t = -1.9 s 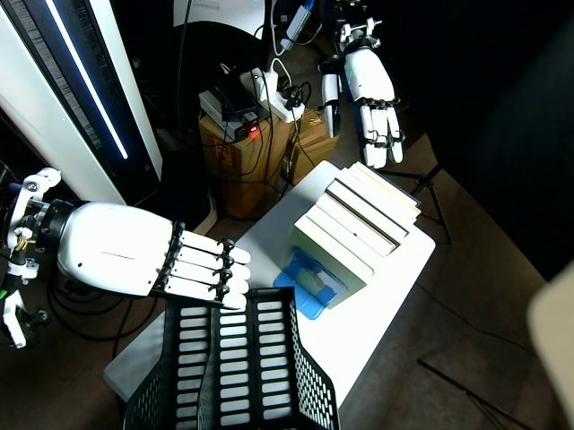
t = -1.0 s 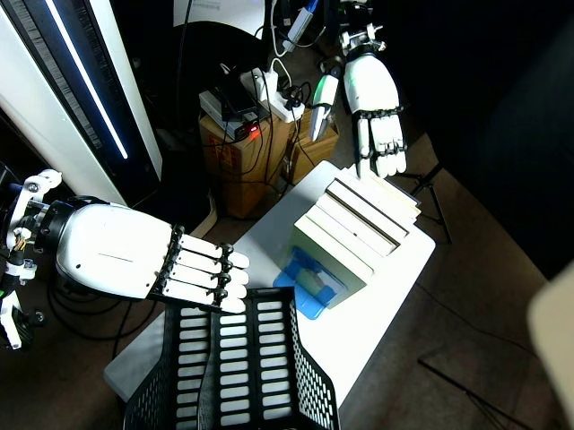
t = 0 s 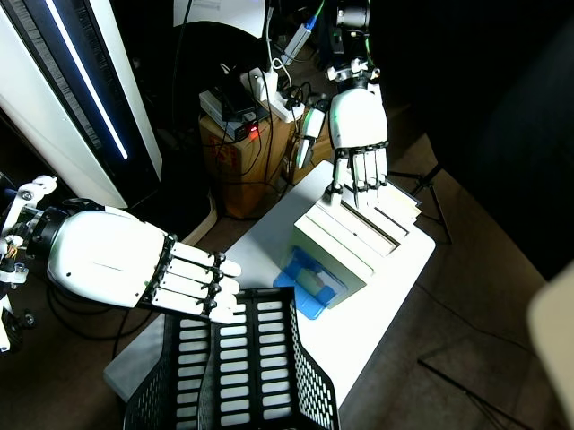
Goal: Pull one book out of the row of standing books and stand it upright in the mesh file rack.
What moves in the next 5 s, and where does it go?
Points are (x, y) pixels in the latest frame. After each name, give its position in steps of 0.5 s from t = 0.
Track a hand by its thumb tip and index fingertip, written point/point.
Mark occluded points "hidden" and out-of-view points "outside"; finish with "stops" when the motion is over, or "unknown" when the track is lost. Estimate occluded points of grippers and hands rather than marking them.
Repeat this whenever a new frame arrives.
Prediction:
grey hardcover book: (348, 230) (347, 230) (337, 225) (321, 215) (304, 206) stops
left robot hand: (170, 245)/(240, 270) (170, 246)/(239, 271) (170, 246)/(239, 271) (174, 247)/(237, 271) (178, 247)/(236, 271) (199, 224)/(263, 226) (220, 200)/(290, 181) (235, 195)/(302, 168) (249, 195)/(309, 162) (264, 195)/(316, 162) (276, 199)/(317, 174)
right robot hand: (300, 168)/(334, 206) (294, 169)/(330, 206) (281, 164)/(317, 199) (262, 147)/(295, 185) (244, 130)/(273, 172) (291, 117)/(332, 146) (339, 104)/(391, 120) (351, 99)/(405, 112) (354, 97)/(407, 108) (356, 96)/(408, 105) (354, 100)/(405, 110)

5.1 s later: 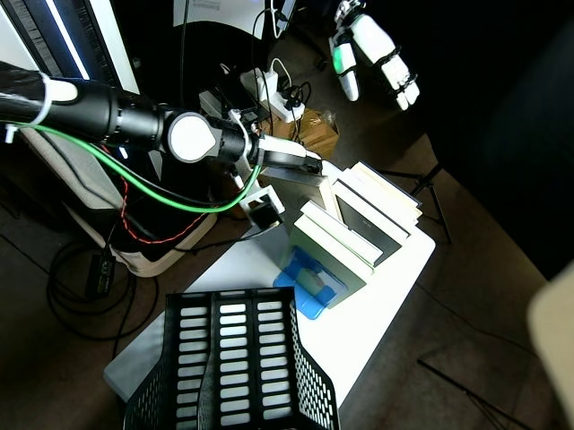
grey hardcover book: (304, 206) (300, 205) (300, 205) (301, 208) (302, 214) (302, 217) (302, 215) (302, 206) (301, 191) (293, 176) (284, 174)
left robot hand: (277, 199)/(317, 175) (276, 198)/(313, 180) (276, 198)/(311, 181) (278, 201)/(313, 183) (279, 209)/(315, 191) (280, 212)/(314, 195) (278, 208)/(310, 192) (273, 198)/(305, 178) (268, 182)/(300, 159) (257, 167)/(291, 145) (242, 163)/(278, 140)
right robot hand: (353, 100)/(404, 110) (353, 101)/(404, 111) (353, 102)/(404, 112) (354, 108)/(404, 118) (350, 128)/(399, 145) (350, 137)/(399, 157) (353, 134)/(403, 153) (355, 132)/(406, 150) (358, 129)/(410, 147) (359, 129)/(411, 146) (362, 129)/(414, 146)

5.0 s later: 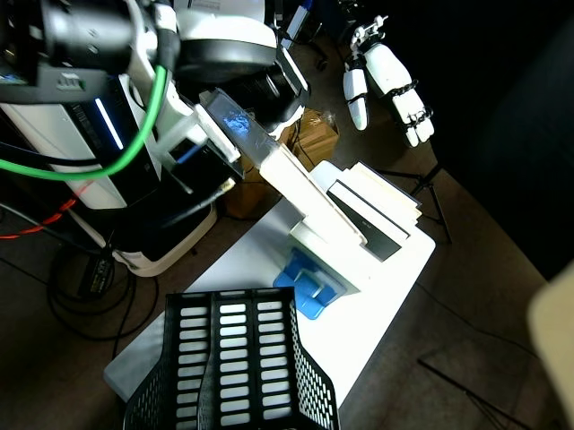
grey hardcover book: (283, 174) (255, 207) (242, 247) (252, 299) (257, 340) (255, 367) (254, 394) (257, 400) (246, 401) (247, 398) (266, 381)
left robot hand: (240, 163)/(276, 140) (215, 201)/(260, 176) (205, 243)/(256, 219) (220, 289)/(271, 275) (229, 329)/(280, 322) (229, 358)/(280, 356) (229, 387)/(280, 391) (233, 392)/(282, 399) (224, 391)/(272, 399) (220, 386)/(284, 387) (225, 367)/(330, 344)

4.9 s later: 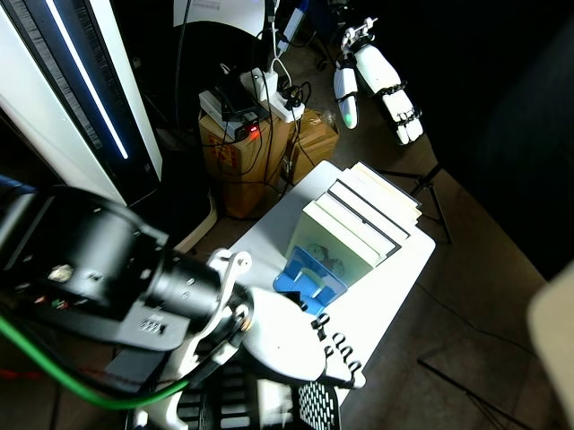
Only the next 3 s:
grey hardcover book: (265, 383) (271, 373) (274, 370) stops
left robot hand: (224, 367)/(330, 345) (228, 364)/(331, 339) (234, 326)/(331, 303) (241, 274)/(329, 254) (232, 246)/(312, 229) (207, 232)/(289, 219) (188, 219)/(281, 212)
right robot hand: (351, 128)/(404, 144) (353, 128)/(406, 144) (355, 122)/(410, 135) (357, 112)/(416, 122) (348, 104)/(411, 117) (335, 100)/(402, 117) (332, 99)/(398, 116)

